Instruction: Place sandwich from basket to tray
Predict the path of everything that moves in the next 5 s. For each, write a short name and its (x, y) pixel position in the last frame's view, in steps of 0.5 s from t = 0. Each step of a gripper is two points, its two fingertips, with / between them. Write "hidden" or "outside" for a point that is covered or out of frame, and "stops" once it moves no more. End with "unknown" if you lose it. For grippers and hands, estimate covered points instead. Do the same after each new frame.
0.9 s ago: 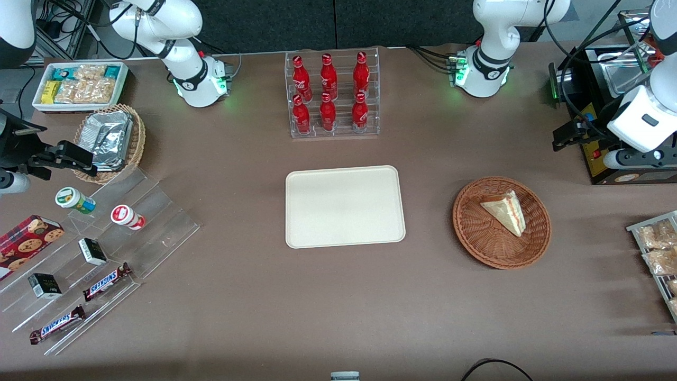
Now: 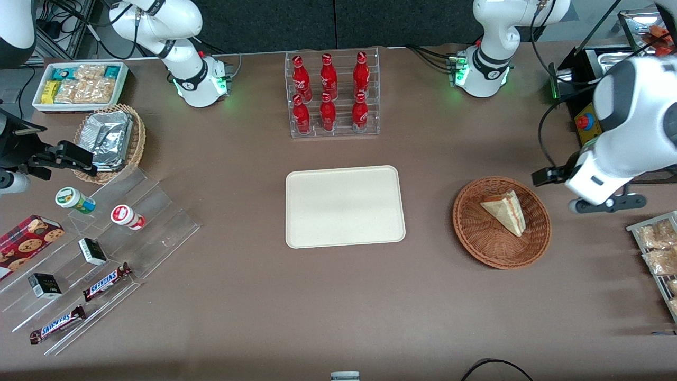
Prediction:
triangular sandwich: (507, 212) (507, 212) (507, 212) (507, 213) (502, 212) (490, 206) (477, 201) (419, 199) (365, 205) (346, 203) (341, 200)
gripper: (537, 183)/(575, 179) (514, 207)/(539, 190) (506, 208)/(526, 190) (501, 205)/(521, 189) (497, 210)/(515, 195) (500, 209)/(507, 203) (481, 190)/(486, 186) (412, 178)/(417, 176) (361, 191)/(366, 190) (342, 192)/(348, 191) (338, 189)/(343, 188)

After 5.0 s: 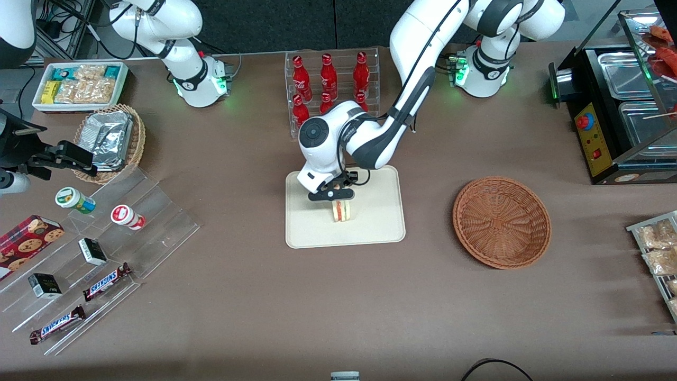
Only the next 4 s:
gripper: (338, 189)/(343, 188) (336, 188)/(346, 188) (325, 190)/(353, 187) (351, 195)/(383, 186) (398, 189)/(432, 175) (474, 182)/(513, 170) (539, 167)/(584, 158) (587, 150)/(631, 146) (572, 125)/(615, 127)

